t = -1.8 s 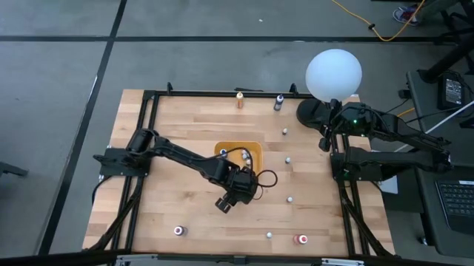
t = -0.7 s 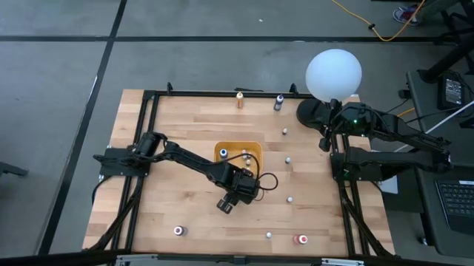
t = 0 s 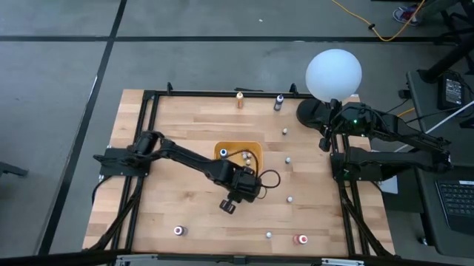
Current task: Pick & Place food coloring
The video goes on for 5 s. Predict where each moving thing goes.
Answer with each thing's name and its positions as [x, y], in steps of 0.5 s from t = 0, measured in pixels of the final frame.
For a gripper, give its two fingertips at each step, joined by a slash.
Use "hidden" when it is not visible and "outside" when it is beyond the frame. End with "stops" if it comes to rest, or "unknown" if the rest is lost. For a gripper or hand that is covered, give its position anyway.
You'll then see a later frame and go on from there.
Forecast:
robot's left gripper: [245, 194]/[244, 197] [227, 175]/[226, 178] [236, 158]/[236, 161] [245, 159]/[246, 162] [244, 162]/[244, 164] [244, 160]/[244, 162] [243, 160]/[244, 163] [243, 158]/[244, 164] [254, 158]/[253, 164] [255, 177]/[254, 183] [226, 154]/[225, 158]
robot's right gripper: [307, 124]/[307, 123] [307, 124]/[307, 123] [307, 124]/[307, 123] [307, 124]/[307, 123] [307, 124]/[307, 123] [307, 124]/[307, 123] [307, 124]/[307, 123] [307, 124]/[307, 123] [307, 124]/[307, 123] [306, 124]/[306, 122] [300, 132]/[300, 130]

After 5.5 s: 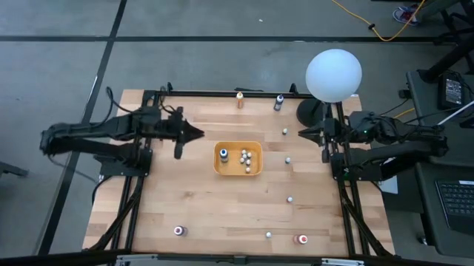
robot's left gripper: [204, 132]/[204, 135] [204, 133]/[204, 133] [188, 136]/[188, 137] [190, 148]/[190, 148] [190, 146]/[190, 146] [188, 149]/[188, 149] stops
robot's right gripper: [298, 135]/[298, 133] [293, 130]/[293, 128] [289, 126]/[290, 125] [290, 125]/[290, 123] [289, 126]/[290, 125] [290, 128]/[290, 126] [289, 128]/[290, 126] [286, 134]/[287, 133] [282, 125]/[282, 124] [284, 134]/[288, 126] [285, 136]/[288, 128]

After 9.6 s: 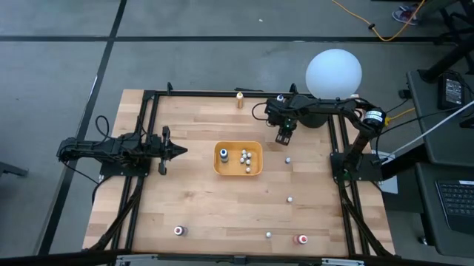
robot's right gripper: [285, 134]/[287, 130] [285, 135]/[287, 131] [285, 135]/[287, 130] [285, 134]/[286, 131] [282, 128]/[283, 126] [271, 134]/[271, 131] [258, 151]/[258, 148] [256, 160]/[256, 157] stops

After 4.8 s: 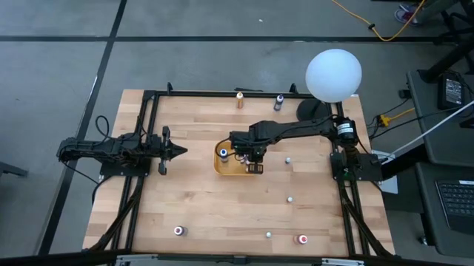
robot's right gripper: [253, 159]/[254, 156] [254, 163]/[255, 160] [254, 162]/[254, 159] [253, 160]/[254, 157] [254, 161]/[254, 157] [253, 161]/[254, 157] [255, 162]/[256, 155] [262, 159]/[264, 150] [288, 158]/[291, 150] [292, 166]/[295, 154] [288, 163]/[291, 152]

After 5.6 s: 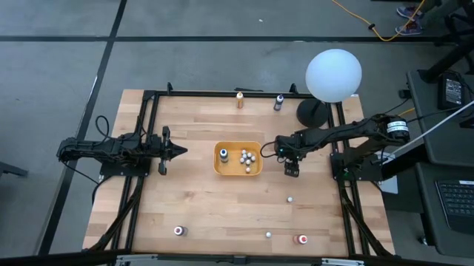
robot's right gripper: [287, 166]/[289, 156] [286, 164]/[287, 158] [287, 163]/[288, 159] [287, 165]/[288, 160] [288, 167]/[290, 159] [288, 165]/[289, 160] [288, 164]/[289, 160] [285, 156]/[285, 153] [280, 158]/[280, 154] [259, 157]/[259, 153] [256, 162]/[256, 159]

